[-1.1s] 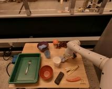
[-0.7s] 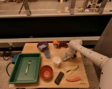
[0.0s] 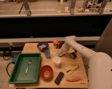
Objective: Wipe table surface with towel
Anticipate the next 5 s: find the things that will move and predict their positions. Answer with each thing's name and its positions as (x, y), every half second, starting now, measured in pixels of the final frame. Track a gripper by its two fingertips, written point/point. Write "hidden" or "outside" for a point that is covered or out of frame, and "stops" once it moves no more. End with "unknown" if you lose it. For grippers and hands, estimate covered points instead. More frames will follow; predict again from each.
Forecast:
small blue-gray towel: (60, 54) (62, 55) (64, 57) (65, 58) (62, 55) (58, 55) (59, 57) (64, 58) (62, 54) (59, 53) (56, 54)
robot's right gripper: (62, 54)/(62, 53) (58, 56)/(57, 55) (62, 59)/(61, 58) (67, 58)/(66, 58) (64, 54)/(64, 53) (59, 55)/(58, 54) (60, 58)/(60, 58) (66, 58)/(65, 58) (65, 54)/(64, 53) (61, 54)/(60, 53) (58, 55)/(58, 54)

